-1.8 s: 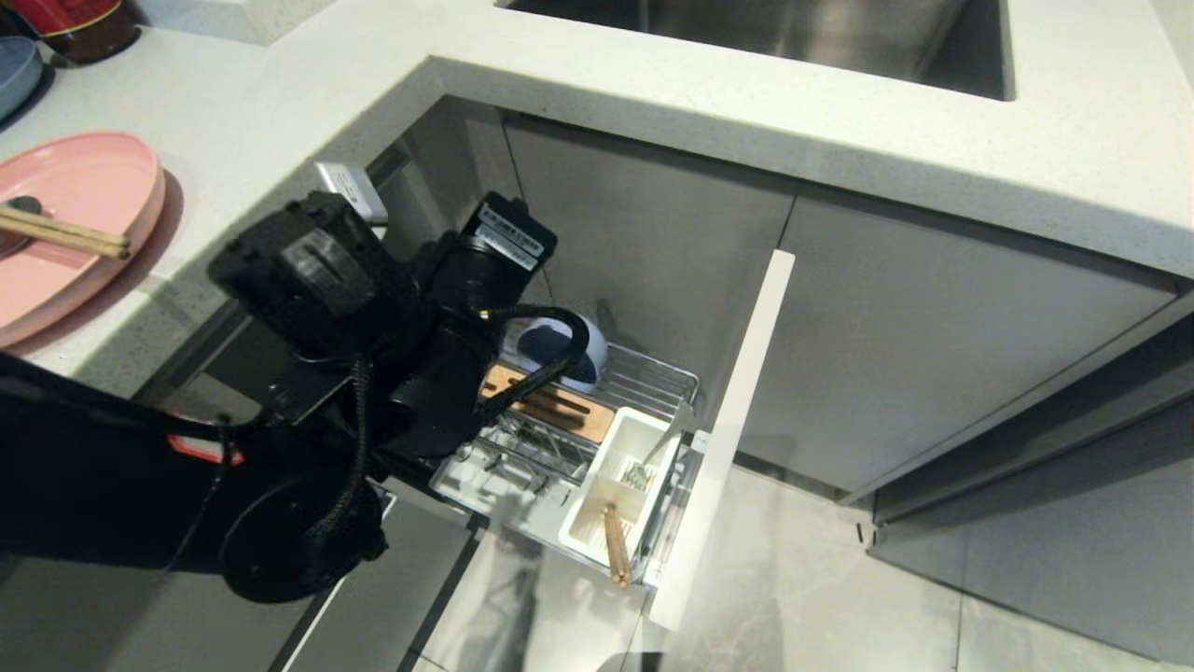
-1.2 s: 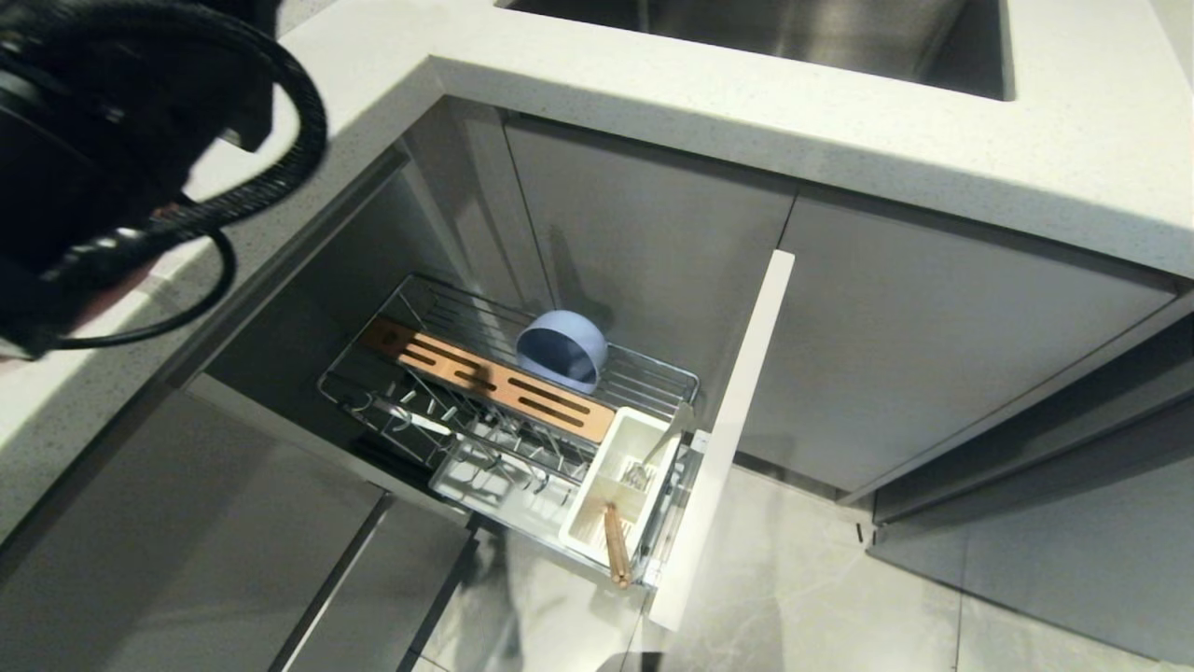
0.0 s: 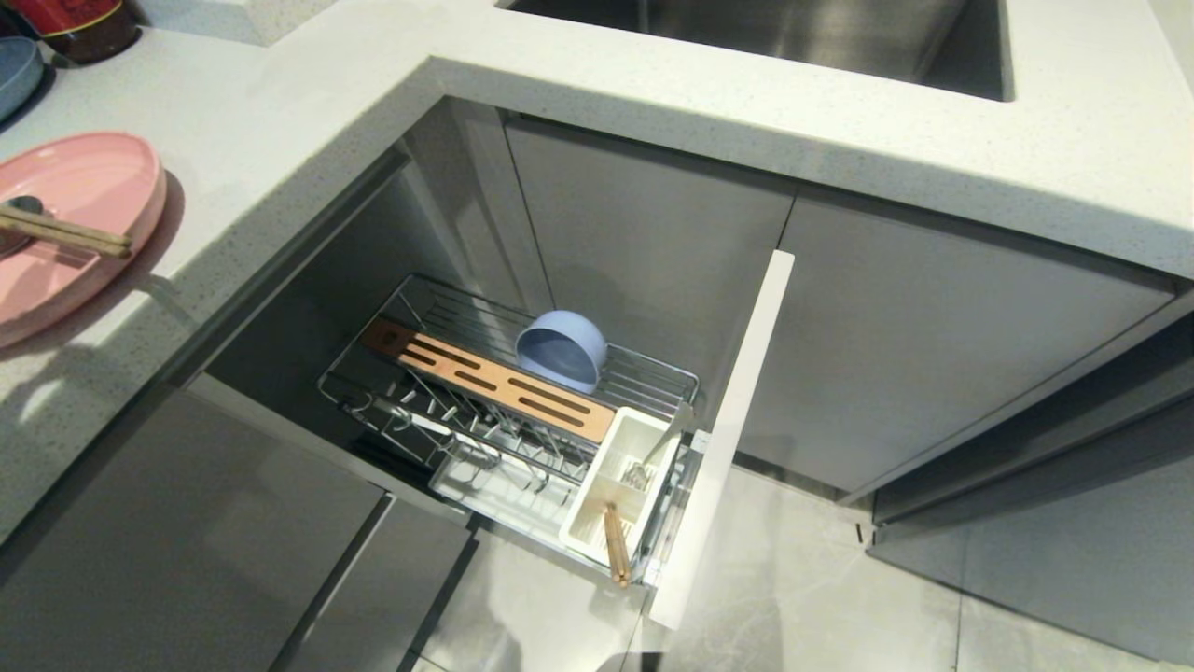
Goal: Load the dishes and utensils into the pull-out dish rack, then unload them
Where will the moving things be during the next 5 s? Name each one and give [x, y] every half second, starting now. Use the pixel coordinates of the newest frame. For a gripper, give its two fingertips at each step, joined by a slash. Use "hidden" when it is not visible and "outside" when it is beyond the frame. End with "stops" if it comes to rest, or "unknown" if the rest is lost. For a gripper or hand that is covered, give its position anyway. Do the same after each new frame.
wooden chopstick: [52, 230] [52, 230] [52, 230] [52, 230] [52, 230] [52, 230] [52, 230] [52, 230] [50, 225] [43, 205] hidden
wooden chopstick: [54, 224] [54, 224] [54, 224] [54, 224] [54, 224] [54, 224] [54, 224] [54, 224] [53, 220] [51, 203] [47, 198]
robot's left gripper: outside outside outside outside/[20, 175] outside/[55, 143] outside/[75, 155] outside/[118, 175] outside/[141, 183] [27, 251]/[117, 191] [63, 220]/[71, 215] [17, 185]/[24, 179]

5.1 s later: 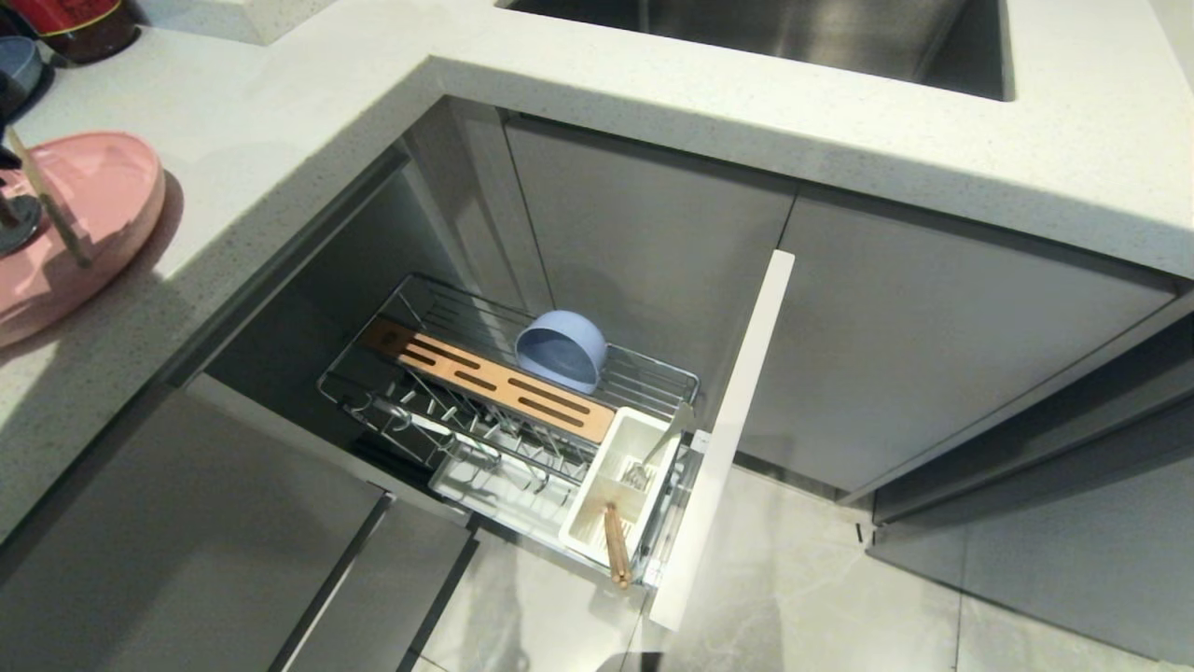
wooden chopstick: hidden hidden [62, 89] [241, 366] [333, 534] [408, 604] [452, 616] [482, 599] [511, 582] [536, 568] [546, 563]
robot's left gripper: outside/[3, 164] outside [117, 130]/[122, 121] [317, 415]/[324, 412] [385, 560]/[394, 560] [416, 652]/[423, 655] [442, 669]/outside [492, 610]/[497, 613] [522, 595]/[528, 597] [548, 580]/[553, 582] [556, 583]/[560, 586]

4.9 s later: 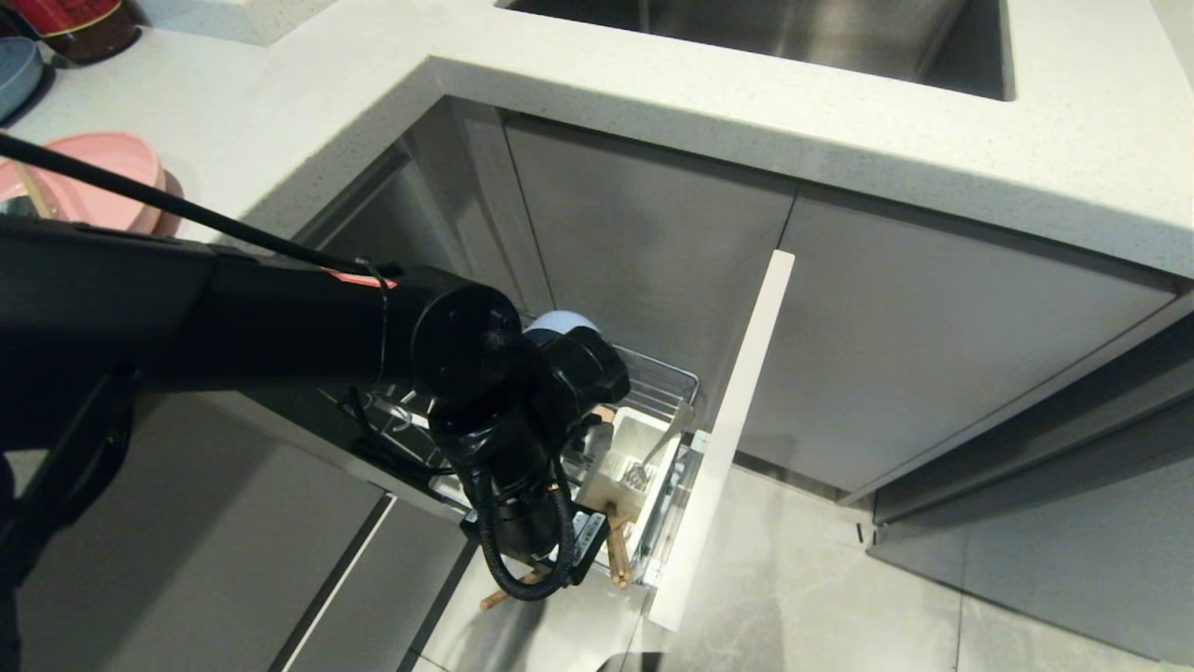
wooden chopstick: [545, 566] [554, 551] [554, 551] [565, 531] [571, 519] stops
robot's left gripper: [556, 583]/[560, 586] [562, 571]/[567, 572] [561, 574]/[565, 575] [536, 562]/[589, 583] [510, 530]/[588, 561] [454, 457]/[473, 464] [247, 249]/[248, 249] outside outside outside outside/[72, 211]

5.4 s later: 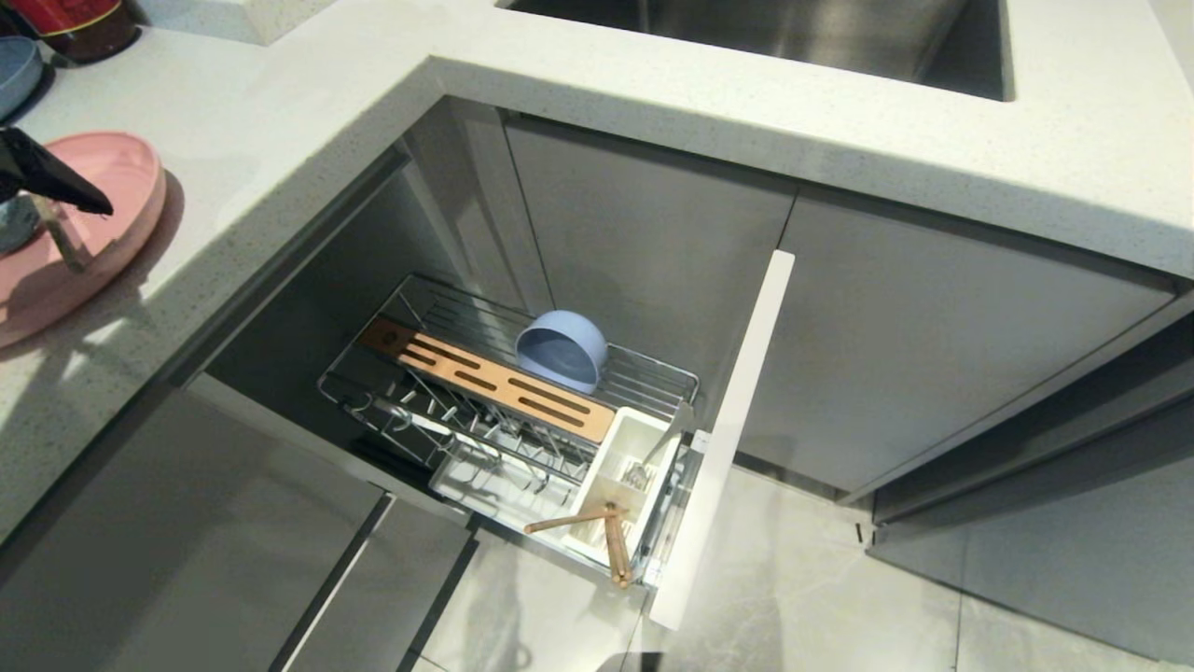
wooden chopstick: [41, 202] [39, 202] [37, 203] [35, 203] hidden hidden [108, 140] [249, 339] [377, 515] [464, 602] [516, 597]
robot's left gripper: outside/[108, 214] outside/[129, 218] outside/[116, 231] [59, 261]/[66, 258] [43, 248]/[51, 245] outside [95, 132]/[98, 124] [294, 381]/[298, 374] [360, 624]/[367, 624] outside outside

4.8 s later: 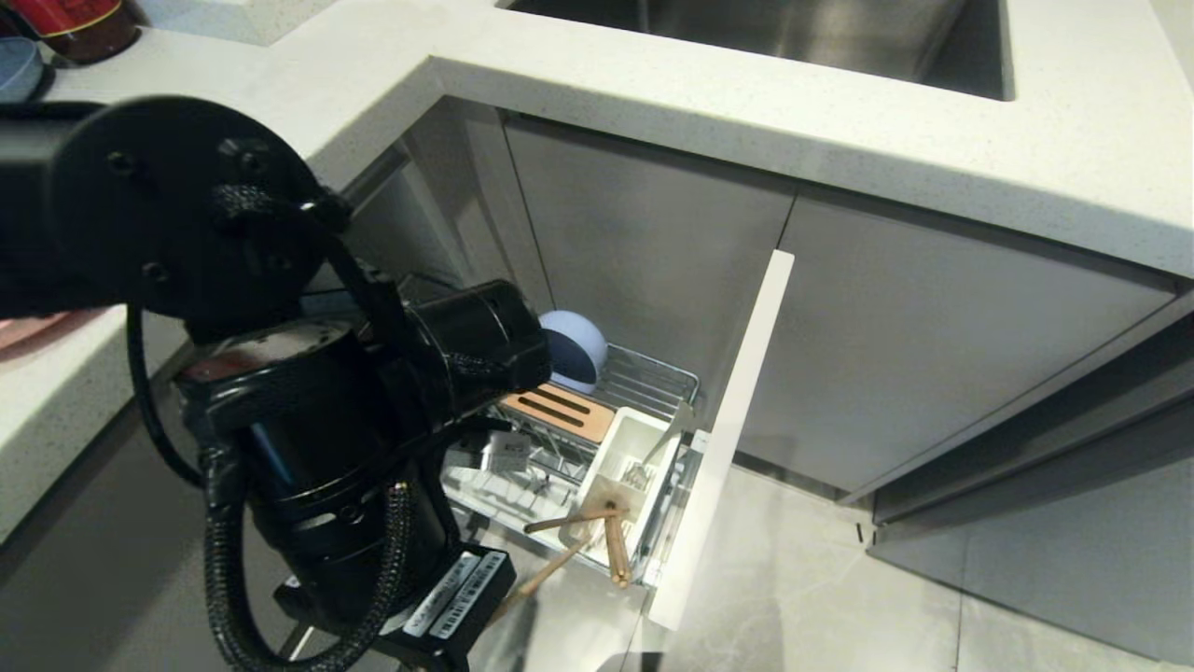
wooden chopstick: [507, 603] [528, 589] [546, 576] [563, 564] [573, 556] [580, 545] [586, 528] hidden hidden [580, 519] [580, 519]
robot's left gripper: outside [506, 640]/[512, 642] [537, 601]/[542, 603] [548, 602]/[552, 604] [556, 597]/[561, 599] [547, 591]/[577, 602] [526, 575]/[602, 600] [503, 549]/[602, 579] [472, 513]/[542, 532] [371, 351]/[373, 351] outside

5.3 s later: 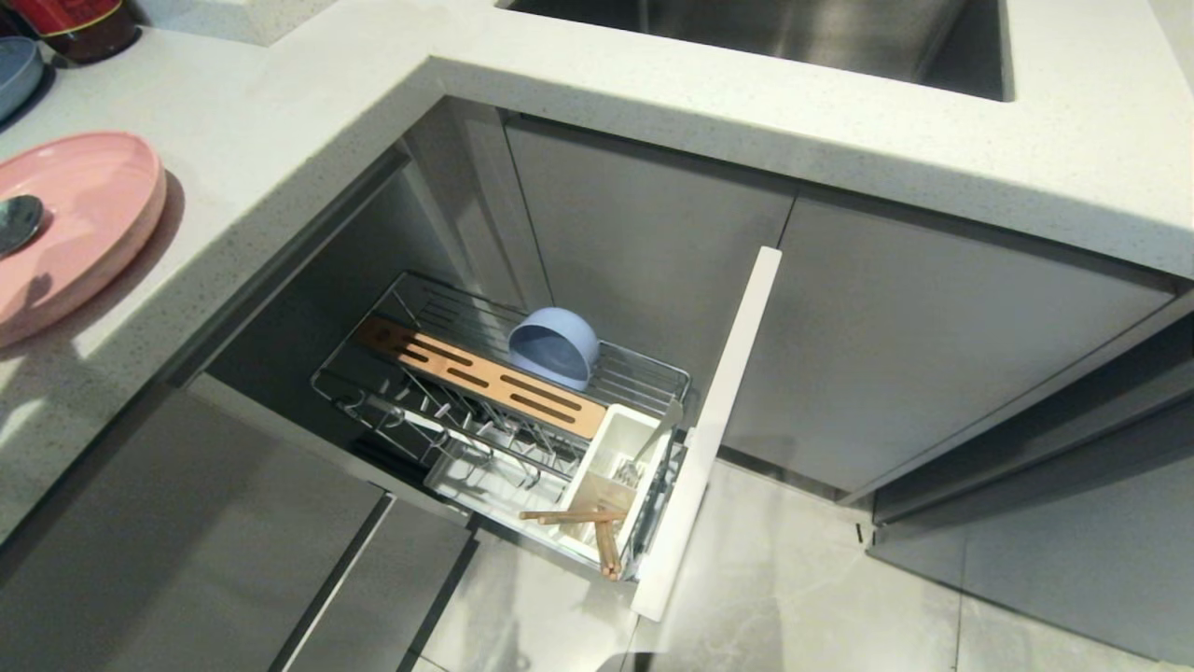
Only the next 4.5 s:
robot's left gripper: outside outside outside outside outside/[3, 285] outside/[49, 282] outside/[80, 274] outside/[85, 279] outside/[50, 288] [6, 299]/[11, 298]

